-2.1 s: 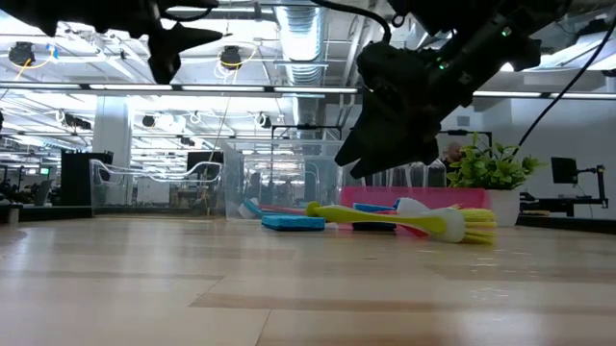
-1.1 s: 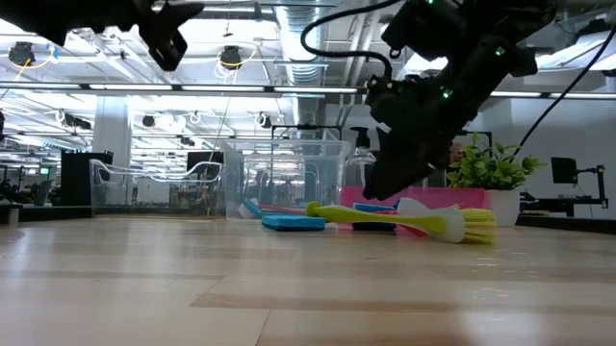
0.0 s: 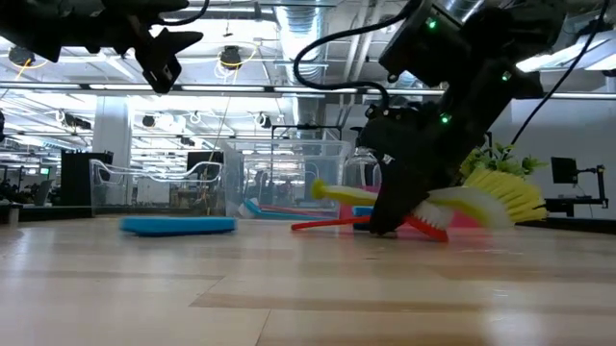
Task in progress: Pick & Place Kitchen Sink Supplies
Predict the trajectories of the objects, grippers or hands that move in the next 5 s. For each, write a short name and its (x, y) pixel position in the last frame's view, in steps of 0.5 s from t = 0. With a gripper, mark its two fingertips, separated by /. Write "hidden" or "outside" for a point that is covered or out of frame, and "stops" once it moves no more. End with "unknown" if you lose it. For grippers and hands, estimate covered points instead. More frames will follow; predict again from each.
yellow-green dish brush: (433, 199) (438, 200) (436, 196) (418, 194) (416, 190) (403, 190) (398, 190) (398, 190) (398, 190) (397, 193) (406, 190)
red brush with white bristles: (377, 221) (372, 203) (366, 221) (366, 221) (365, 221) (356, 222) (352, 222) (352, 222) (352, 222) (352, 222) (368, 222)
blue sponge: (178, 226) (158, 227) stops
left gripper: (203, 35)/(190, 3) (205, 34)/(191, 3) (206, 35)/(192, 4) (206, 35)/(192, 4) (207, 37)/(195, 7) (208, 39)/(197, 10) stops
right gripper: (373, 233)/(387, 232) (362, 200)/(374, 205) (363, 200)/(375, 206) (369, 206)/(379, 207) (373, 201)/(381, 202) (351, 178)/(358, 181) (351, 172)/(359, 178) (378, 175)/(385, 182) (409, 164)/(415, 162) (429, 199)/(428, 192) (438, 212)/(435, 205)

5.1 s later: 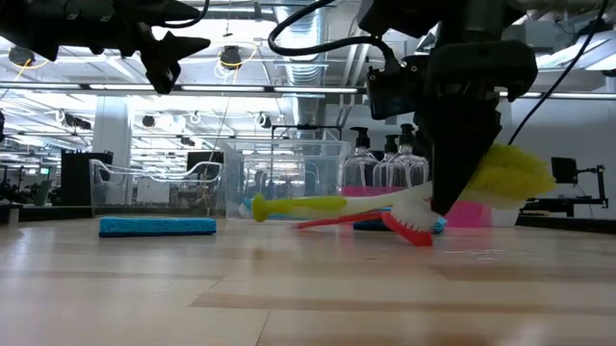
yellow-green dish brush: (408, 189) (408, 168) (343, 93) (322, 80) (301, 66) (288, 49) (287, 29) (280, 20) (276, 15) (274, 12) (273, 10)
red brush with white bristles: (372, 222) (393, 221) stops
left gripper: (211, 42)/(200, 12) (211, 42)/(200, 12) (210, 34)/(199, 3) (213, 34)/(206, 3) (216, 34)/(212, 4) (220, 35)/(218, 4) (226, 36)/(222, 6) (225, 18)/(219, 2) (222, 9)/(216, 0) (219, 5)/(214, 0) (216, 2)/(212, 0)
right gripper: (440, 213)/(436, 206) (439, 193)/(436, 185) (366, 121)/(364, 112) (341, 106)/(336, 95) (317, 90)/(308, 78) (296, 72)/(285, 58) (279, 49)/(268, 37) (270, 42)/(260, 30) (266, 38)/(256, 25) (264, 37)/(254, 22) (263, 35)/(252, 19)

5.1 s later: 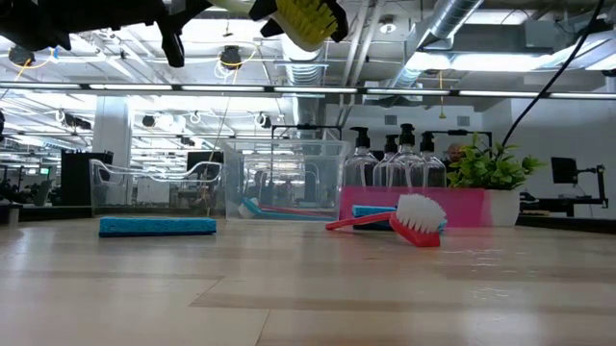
yellow-green dish brush: (272, 10) (272, 10) (270, 28) (267, 50) (267, 54) (284, 63) (292, 95) (292, 122) (283, 137) (266, 162) (254, 169)
left gripper: (216, 1)/(212, 0) (214, 1)/(210, 0) (217, 10)/(217, 2) (221, 20)/(225, 5) (225, 30)/(229, 16) (243, 32)/(248, 20) (263, 63)/(269, 56) (269, 89)/(273, 82) (270, 89)/(275, 81) (273, 89)/(278, 77) (275, 87)/(281, 74)
right gripper: (263, 35)/(251, 18) (268, 45)/(249, 16) (283, 48)/(262, 15) (300, 49)/(278, 14) (355, 30)/(335, 2) (397, 24)/(381, 6) (425, 65)/(406, 36) (415, 77)/(394, 47) (410, 84)/(388, 56) (407, 93)/(385, 67) (407, 93)/(385, 67)

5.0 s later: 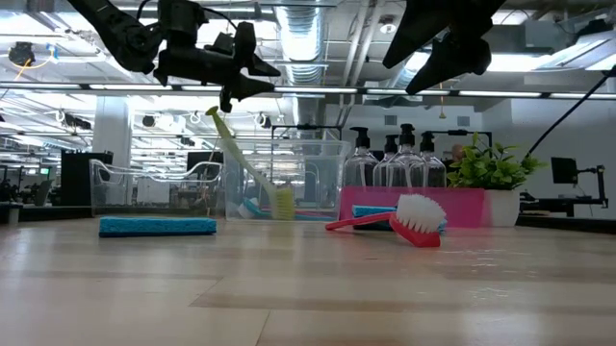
red brush with white bristles: (393, 221) (393, 221) (393, 221) (393, 221) (393, 221) (393, 221) (393, 221) (393, 221) (392, 221) (388, 222) (349, 175)
left gripper: (275, 87)/(281, 74) (275, 77)/(280, 64) (266, 42)/(268, 29) (259, 24)/(257, 7) (257, 22)/(254, 3) (257, 21)/(254, 2) (257, 21)/(254, 2) (257, 21)/(254, 2) (257, 24)/(254, 4) (255, 37)/(251, 17) (245, 28)/(241, 15)
right gripper: (407, 93)/(385, 67) (401, 88)/(378, 58) (404, 122)/(378, 99) (402, 181)/(366, 175) (401, 215)/(357, 222) (402, 219)/(356, 228) (402, 219)/(356, 228) (399, 221)/(358, 228) (393, 225)/(368, 231) (397, 228)/(384, 234) (357, 183)/(349, 184)

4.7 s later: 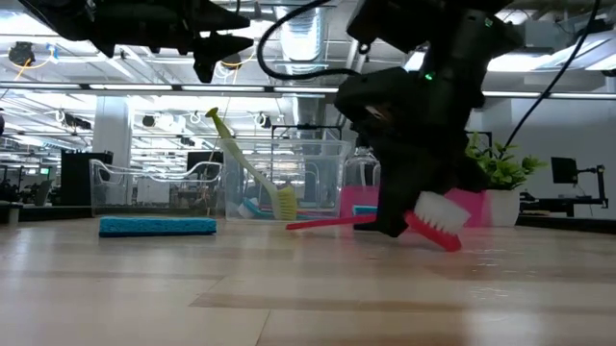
red brush with white bristles: (387, 222) (323, 143) (273, 75) (274, 50) (275, 34) (275, 32) (274, 32) (273, 30) stops
left gripper: (254, 42)/(250, 22) (239, 19)/(234, 10) (227, 1)/(221, 0) (226, 9)/(220, 0) (232, 19)/(227, 0) (247, 28)/(246, 3) (253, 26)/(252, 1) (253, 24)/(253, 0) (252, 18)/(253, 3) (251, 13)/(252, 7) (250, 13)/(251, 7)
right gripper: (398, 229)/(391, 235) (330, 152)/(321, 149) (275, 84)/(265, 75) (274, 53)/(265, 51) (273, 32)/(265, 34) (273, 31)/(265, 33) (273, 31)/(264, 32) (272, 30)/(263, 31) (270, 29)/(262, 30) (274, 27)/(258, 26) (287, 25)/(251, 20)

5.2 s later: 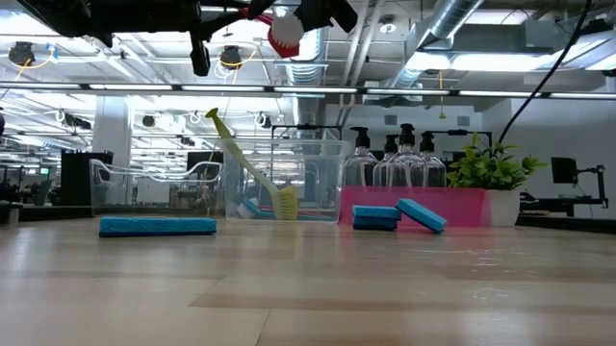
red brush with white bristles: (269, 29) (268, 35) (271, 60) (288, 102) (302, 172) (299, 193) (295, 203) stops
left gripper: (250, 13)/(251, 7) (250, 18)/(251, 11) (254, 36)/(255, 29) (283, 71)/(283, 65) (286, 102)/(284, 94) (279, 75)/(278, 69) (265, 49)/(266, 44) (235, 56)/(239, 51) (225, 55)/(229, 49) (223, 61)/(227, 55) (205, 82)/(210, 77)
right gripper: (292, 24)/(248, 17) outside outside outside (431, 12)/(404, 0) (413, 32)/(385, 25) (394, 53)/(363, 50) (376, 63)/(345, 60) (354, 69)/(327, 67) (355, 67)/(337, 68) (409, 76)/(395, 75)

